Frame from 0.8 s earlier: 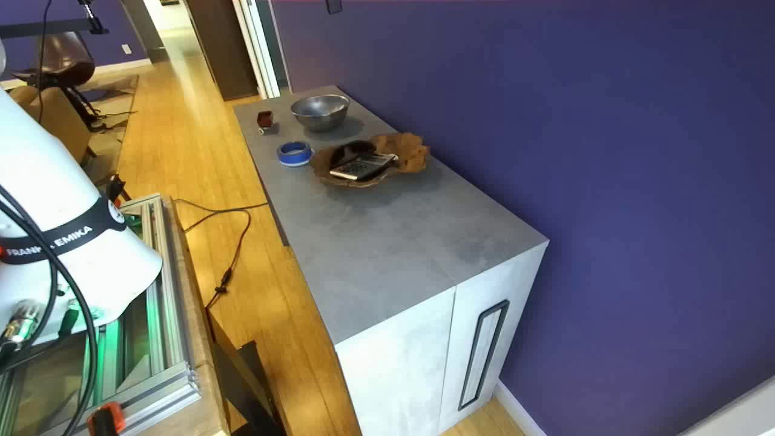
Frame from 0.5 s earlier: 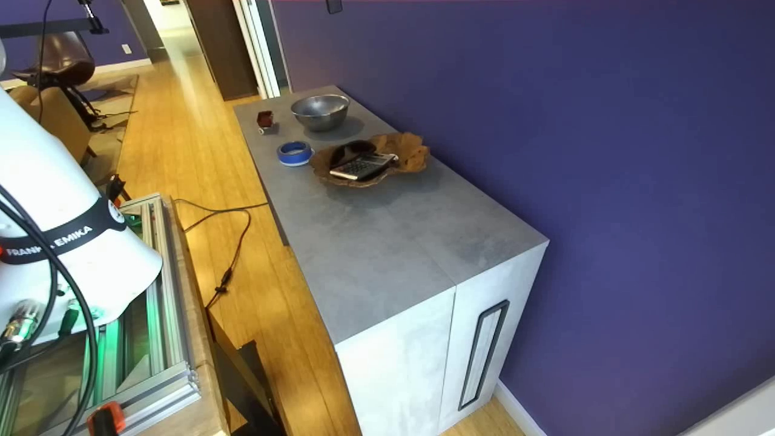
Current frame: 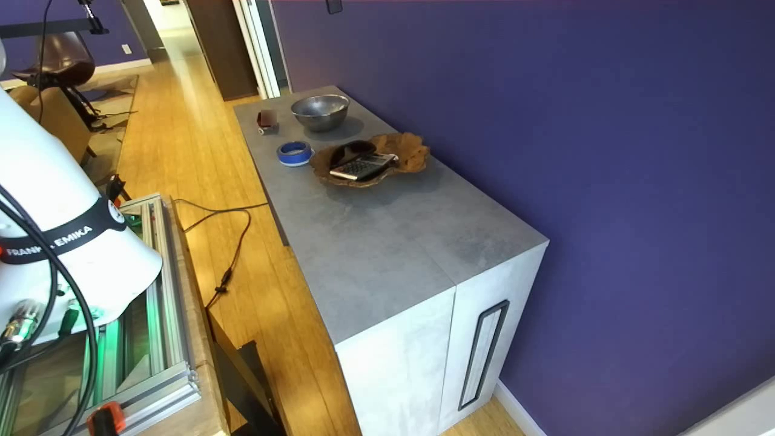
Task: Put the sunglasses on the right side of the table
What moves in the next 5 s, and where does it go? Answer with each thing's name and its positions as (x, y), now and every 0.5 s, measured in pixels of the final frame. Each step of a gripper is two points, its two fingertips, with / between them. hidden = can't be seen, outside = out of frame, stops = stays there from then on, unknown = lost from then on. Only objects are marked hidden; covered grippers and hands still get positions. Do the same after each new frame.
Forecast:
gripper: (337, 11)/outside (337, 11)/outside (337, 11)/outside (337, 11)/outside (334, 19)/(314, 3) (307, 76)/(293, 62) (304, 124)/(292, 110) (330, 123)/(315, 108) (341, 151)/(325, 135) (345, 152)/(338, 145) (347, 146)/(345, 145)

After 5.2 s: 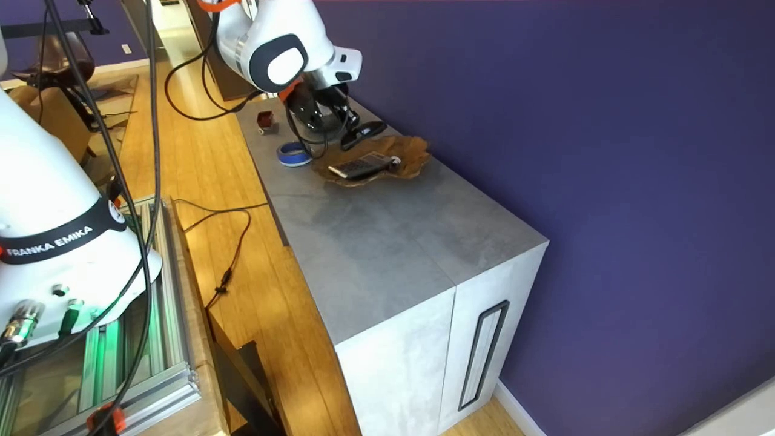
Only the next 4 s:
black sunglasses: (363, 134) (378, 115) (423, 156) (440, 173) (457, 190) (475, 203) (477, 216) (477, 226) (476, 226)
gripper: (354, 134)/(352, 132) (366, 110)/(365, 109) (417, 151)/(416, 149) (438, 173)/(437, 171) (451, 187)/(452, 184) (478, 191)/(480, 187) (478, 205)/(480, 202) (478, 218)/(487, 201) (468, 191)/(475, 155)

